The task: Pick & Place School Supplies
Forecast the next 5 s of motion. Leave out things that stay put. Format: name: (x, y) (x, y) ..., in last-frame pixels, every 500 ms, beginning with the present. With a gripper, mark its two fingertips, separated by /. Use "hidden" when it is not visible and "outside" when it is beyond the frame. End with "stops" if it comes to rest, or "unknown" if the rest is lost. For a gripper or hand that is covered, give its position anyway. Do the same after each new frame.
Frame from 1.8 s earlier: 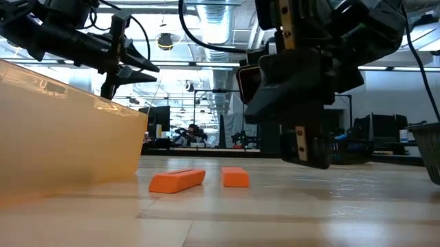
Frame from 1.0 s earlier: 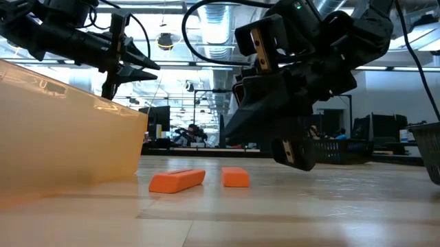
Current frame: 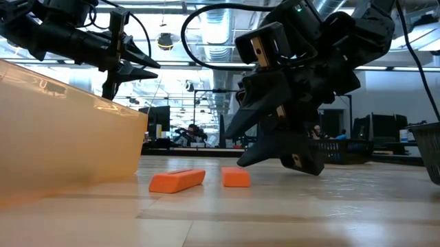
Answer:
orange eraser: (235, 177) (235, 177) (238, 174) (244, 172) stops
robot's left gripper: (159, 76)/(161, 68) (159, 76)/(160, 69) (159, 76)/(160, 68) (158, 75)/(160, 68) (158, 74)/(160, 66) (159, 73)/(160, 65) (159, 72)/(160, 64) (160, 70)/(161, 62) (156, 64)/(156, 55) (150, 57)/(148, 46) (150, 57)/(148, 46)
robot's right gripper: (223, 147)/(234, 170) (228, 169)/(242, 194) (238, 183)/(255, 206) (250, 196)/(266, 215) (242, 188)/(259, 209) (237, 181)/(257, 203) (273, 174)/(290, 190) (252, 66)/(265, 80) (217, 72)/(246, 84) (208, 105)/(250, 115) (216, 144)/(257, 149)

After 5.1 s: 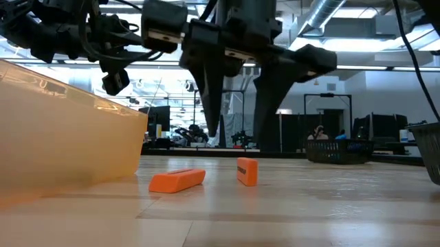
orange eraser: (247, 172) (247, 172) (250, 160) (257, 132) (265, 104) (338, 64) hidden hidden hidden hidden hidden
robot's right gripper: (213, 146)/(253, 150) (217, 166)/(255, 168) (214, 165)/(247, 167) (235, 199)/(255, 199) (229, 150)/(232, 150) (324, 83)/(326, 83) outside outside (334, 67)/(364, 84) (208, 33)/(215, 43) (149, 77)/(149, 77)

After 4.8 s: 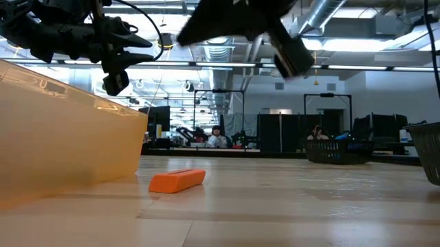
orange eraser: (177, 180) (177, 180) (177, 180) (177, 180) (177, 180) (177, 180) (187, 179) (208, 177) (221, 177) (252, 123) (365, 56)
robot's right gripper: (181, 49)/(181, 49) (135, 133)/(135, 133) (162, 147)/(164, 149) (165, 147)/(186, 164) (161, 151)/(182, 168) (165, 158)/(185, 174) (171, 169)/(191, 186) (191, 195)/(215, 213) (206, 206)/(210, 208) (231, 134)/(235, 136) (351, 62)/(355, 64)

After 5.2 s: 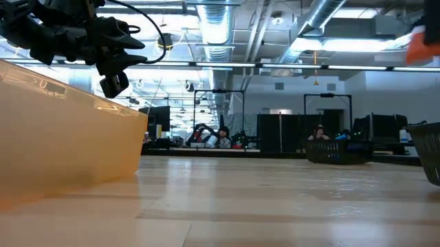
robot's left gripper: (146, 60)/(144, 50) (147, 59)/(145, 49) (150, 56)/(148, 45) (157, 44)/(155, 34) outside outside outside (120, 38)/(116, 30) (135, 97)/(137, 93) (139, 93)/(140, 89) (140, 80)/(140, 76)
robot's right gripper: (417, 58)/(421, 60) outside outside outside outside outside outside outside (381, 50)/(367, 66) (388, 49)/(370, 67) (388, 49)/(370, 67)

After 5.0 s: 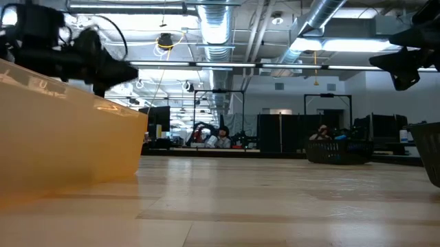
robot's left gripper: (140, 80)/(140, 76) outside outside (117, 75)/(112, 69) (114, 57)/(110, 50) (114, 57)/(110, 50) stops
robot's right gripper: (388, 49)/(370, 67) (373, 56)/(360, 72) (355, 70)/(350, 82) (353, 81)/(348, 90) (351, 81)/(347, 91) (379, 70)/(364, 82) (388, 66)/(369, 80) (380, 67)/(365, 81) stops

